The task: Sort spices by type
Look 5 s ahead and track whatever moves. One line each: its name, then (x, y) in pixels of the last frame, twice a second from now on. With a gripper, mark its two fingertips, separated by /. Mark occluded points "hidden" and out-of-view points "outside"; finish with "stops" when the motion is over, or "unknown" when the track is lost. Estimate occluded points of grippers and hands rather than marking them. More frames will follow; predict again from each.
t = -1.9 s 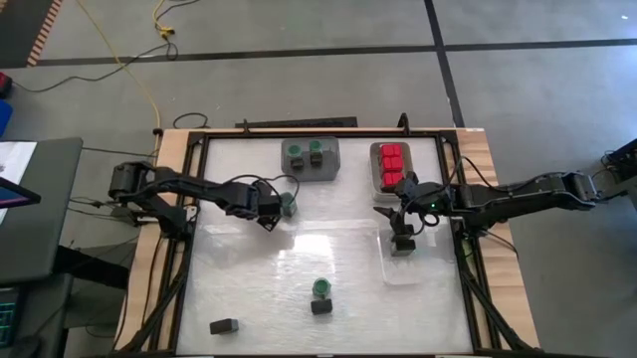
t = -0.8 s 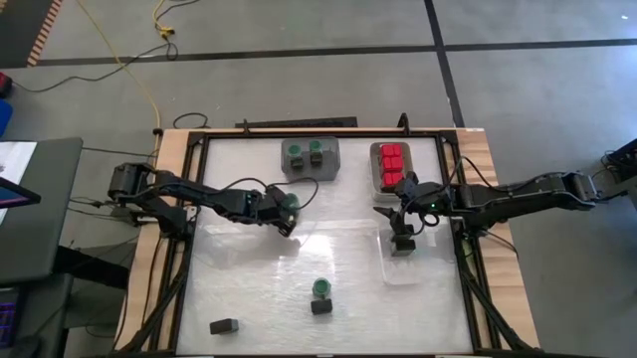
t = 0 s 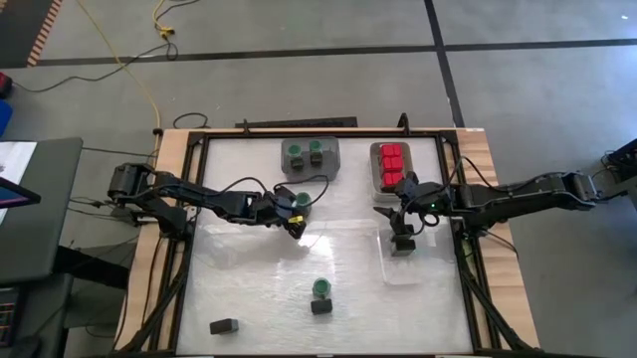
robot's left gripper: (303, 213)/(303, 213) (284, 214)/(284, 214) (265, 214)/(265, 214) (260, 214)/(260, 214) (260, 210)/(260, 210) (261, 207)/(261, 207) (261, 203)/(261, 203) stops
robot's right gripper: (374, 208)/(382, 190) (376, 209)/(384, 191) (375, 209)/(383, 191) (374, 208)/(382, 190) (370, 203)/(380, 183) (365, 196)/(374, 176) (318, 193)/(327, 169) (300, 203)/(305, 179) (300, 208)/(306, 186) (304, 213)/(308, 195) (303, 209)/(305, 197)

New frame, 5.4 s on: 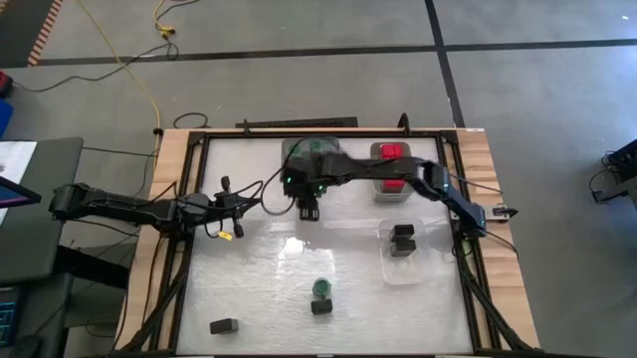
green-lidded spice jar: (305, 198) hidden hidden hidden hidden hidden hidden hidden (318, 167) stops
robot's right gripper: (303, 204)/(304, 192) (316, 164)/(317, 151) (320, 170)/(320, 158) (321, 169)/(320, 157) (319, 172)/(318, 160) (321, 174)/(320, 161) (321, 174)/(319, 162) (316, 175)/(315, 162) (317, 174)/(316, 161) (316, 175)/(314, 159) (313, 166)/(314, 148)

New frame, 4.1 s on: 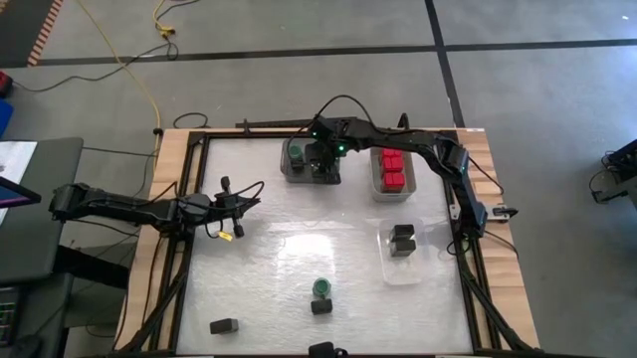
robot's left gripper: (259, 201)/(259, 201) (259, 201)/(259, 201) (259, 201)/(259, 201) (259, 201)/(259, 201) (260, 200)/(260, 200) (261, 197)/(261, 197) (262, 202)/(262, 202) (262, 199)/(263, 205) (261, 201)/(264, 211) (268, 219)/(270, 230) (263, 267)/(265, 282)
robot's right gripper: (317, 174)/(316, 161) (316, 175)/(314, 158) (316, 165)/(318, 147) (342, 185)/(346, 169) (354, 214)/(362, 198) (354, 231)/(360, 214) (354, 230)/(359, 213) (354, 231)/(359, 213) (354, 231)/(360, 213) (356, 231)/(361, 214) (361, 232)/(366, 215)

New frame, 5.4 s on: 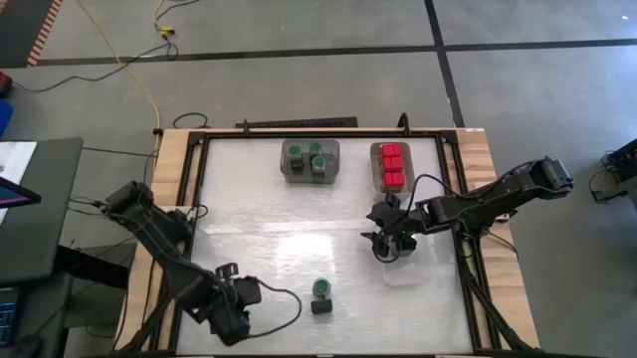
robot's left gripper: (246, 298)/(248, 313) (233, 313)/(235, 329) (229, 327)/(232, 342) (224, 325)/(226, 340) (227, 326)/(230, 341) (229, 319)/(232, 336) (225, 316)/(230, 339) (218, 318)/(221, 343) (212, 318)/(216, 341) (211, 321)/(214, 342) (210, 322)/(211, 332)

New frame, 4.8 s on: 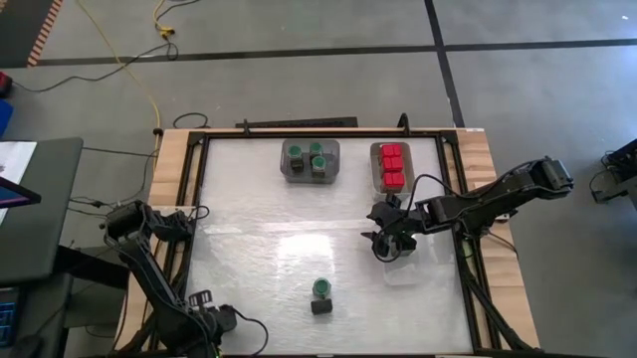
robot's left gripper: (212, 326)/(213, 336) (223, 294)/(224, 303) (272, 226)/(273, 234) (313, 218)/(314, 225) (324, 222)/(324, 230) (323, 220)/(323, 231) (316, 211)/(315, 222) (282, 213)/(282, 225) (270, 217)/(271, 228) stops
robot's right gripper: (361, 234)/(367, 218) (361, 234)/(367, 218) (361, 234)/(367, 218) (370, 234)/(377, 218) (376, 234)/(384, 218) (376, 234)/(384, 218) (371, 231)/(378, 215) (356, 220)/(365, 205) (348, 206)/(358, 192) stops

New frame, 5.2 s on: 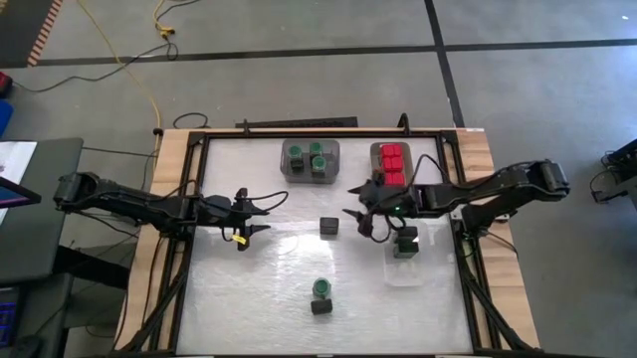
black spice box: (328, 226) (328, 226) (328, 226) (328, 226) (328, 226) (330, 226) (331, 226) (331, 226) hidden hidden (407, 265)
robot's right gripper: (344, 210)/(349, 192) (327, 221)/(328, 201) (324, 228)/(324, 209) (326, 231)/(327, 213) (332, 237)/(332, 219) (330, 232)/(330, 215) (329, 228)/(330, 219) (332, 229)/(332, 220) (373, 233)/(373, 223) (416, 258)/(416, 247) (417, 267)/(417, 257)

